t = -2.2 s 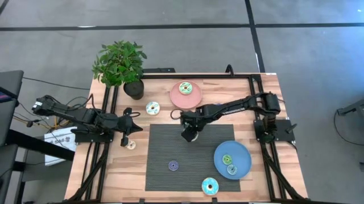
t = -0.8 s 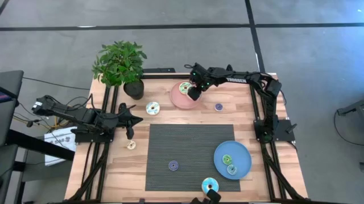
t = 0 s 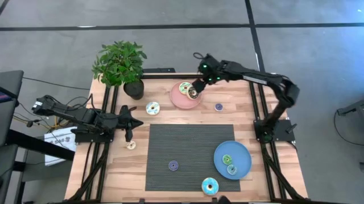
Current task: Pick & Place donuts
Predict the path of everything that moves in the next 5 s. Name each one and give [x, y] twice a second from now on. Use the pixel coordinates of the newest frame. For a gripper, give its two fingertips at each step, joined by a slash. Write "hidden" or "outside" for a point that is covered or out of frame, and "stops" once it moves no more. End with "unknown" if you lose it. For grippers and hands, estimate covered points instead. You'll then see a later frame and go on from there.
robot's left gripper: [144, 123]/[144, 123] [144, 122]/[144, 123] [144, 119]/[144, 121] [143, 109]/[146, 115] [144, 120]/[148, 127] [132, 134]/[137, 140] [126, 138]/[132, 144] [129, 139]/[134, 145] [127, 140]/[132, 147] [127, 139]/[132, 146] [129, 134]/[134, 141]
robot's right gripper: [196, 85]/[202, 80] [208, 107]/[215, 103] [213, 112]/[221, 108] [218, 109]/[224, 104] [221, 106]/[226, 100] [220, 108]/[226, 102] [218, 118]/[224, 112] [217, 125]/[225, 121] [216, 129]/[224, 125] stops

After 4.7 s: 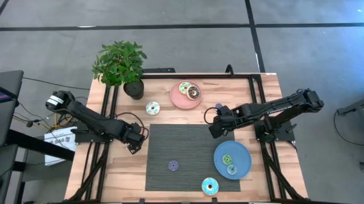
small white donut: hidden [130, 145] [130, 145] [130, 145] [129, 145] [129, 146] [129, 146] [141, 142] [162, 137] [191, 147] [221, 157]
robot's left gripper: [128, 137]/[133, 144] [130, 134]/[136, 140] [132, 132]/[139, 141] [127, 136]/[136, 144] [123, 140]/[132, 149] [124, 141]/[132, 149] [125, 142]/[131, 148] [128, 140]/[134, 146] [162, 132]/[167, 138] [209, 143]/[213, 152] [220, 156]/[223, 164]
robot's right gripper: [216, 129]/[224, 125] [216, 129]/[224, 125] [216, 129]/[224, 125] [216, 129]/[224, 126] [216, 129]/[223, 125] [216, 129]/[223, 126] [215, 129]/[222, 126] [215, 129]/[222, 125] [233, 124]/[241, 119] [244, 111]/[251, 105] [248, 109]/[255, 104]

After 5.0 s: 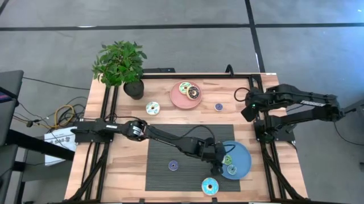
small white donut: [221, 157] [222, 156] [221, 156] [221, 156] [221, 156] [221, 156] [220, 155] [216, 155] [210, 153] stops
large blue donut: [210, 186] [210, 186] [210, 186] [210, 186] [210, 186] [210, 186] [209, 186] [205, 185] [198, 183] stops
gray ribbed mat: [193, 158] [193, 158] [193, 158] [193, 158] [193, 158] [193, 158] [192, 158] [188, 157] [182, 155] stops
blue plate: [233, 160] [233, 160] [233, 160] [233, 160] [233, 160] [233, 160] [232, 159] [227, 159] [221, 158] stops
small green donut: [227, 159] [227, 159] [227, 159] [227, 159] [227, 159] [227, 159] [226, 159] [222, 159] [217, 158] stops
small teal donut: [231, 169] [231, 169] [231, 169] [231, 169] [231, 169] [231, 169] [231, 169] [227, 168] [220, 168] stops
small purple donut: [173, 165] [173, 165] [173, 165] [173, 165] [173, 165] [173, 165] [172, 166] [168, 165] [163, 162] stops
robot's left gripper: [220, 156]/[223, 164] [219, 151]/[222, 160] [215, 147]/[219, 158] [198, 147]/[199, 150] [191, 152]/[191, 152] [174, 150]/[174, 150] [162, 153]/[162, 153] [155, 153]/[155, 153] [153, 148]/[153, 148] [158, 145]/[158, 145] [155, 139]/[155, 139]
robot's right gripper: [248, 109]/[255, 104] [248, 110]/[255, 104] [247, 109]/[254, 104] [246, 109]/[253, 104] [246, 109]/[253, 104] [239, 108]/[247, 105] [227, 113]/[235, 110] [222, 118]/[229, 115] [220, 121]/[227, 117] [211, 122]/[217, 118] [195, 126]/[199, 120]

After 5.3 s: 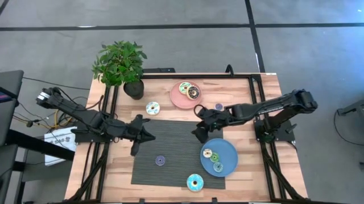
robot's left gripper: [156, 138]/[156, 138] [157, 132]/[157, 132] [157, 134]/[157, 134] [152, 143]/[152, 143] [150, 148]/[150, 148] [151, 148]/[151, 148] [151, 148]/[151, 148] [151, 148]/[151, 148] [151, 148]/[151, 148] [151, 148]/[151, 148] [153, 141]/[153, 141]
robot's right gripper: [192, 132]/[197, 126] [191, 135]/[194, 127] [192, 142]/[193, 131] [196, 169]/[198, 159] [196, 184]/[198, 174] [194, 182]/[195, 175] [194, 183]/[195, 173] [194, 182]/[195, 171] [194, 179]/[195, 172] [181, 156]/[182, 153] [175, 100]/[177, 98]

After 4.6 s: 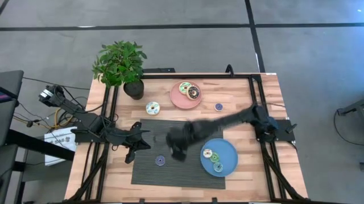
robot's left gripper: [151, 148]/[151, 148] [153, 136]/[153, 136] [155, 127]/[155, 127] [155, 127]/[155, 127] [155, 127]/[155, 127] [155, 128]/[155, 128] [155, 128]/[155, 128] [153, 129]/[153, 129] [153, 132]/[153, 132] [154, 124]/[155, 127] [156, 121]/[158, 125]
robot's right gripper: [179, 144]/[181, 140] [176, 94]/[177, 91] [179, 90]/[180, 87] [178, 90]/[179, 88] [178, 91]/[180, 88] [178, 93]/[181, 87] [181, 88]/[184, 82] [186, 88]/[190, 82] [201, 103]/[206, 99] [215, 121]/[223, 119] [218, 114]/[228, 110]

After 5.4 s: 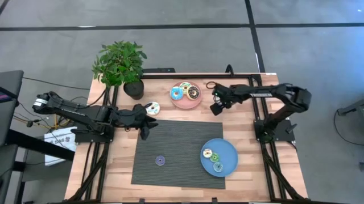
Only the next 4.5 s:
robot's right gripper: [217, 109]/[225, 104] [214, 112]/[221, 106] [214, 111]/[221, 107] [214, 111]/[221, 107] [215, 111]/[221, 108] [216, 117]/[220, 116] [219, 143]/[224, 142] [216, 151]/[221, 150] [214, 149]/[221, 147] [218, 146]/[226, 143]

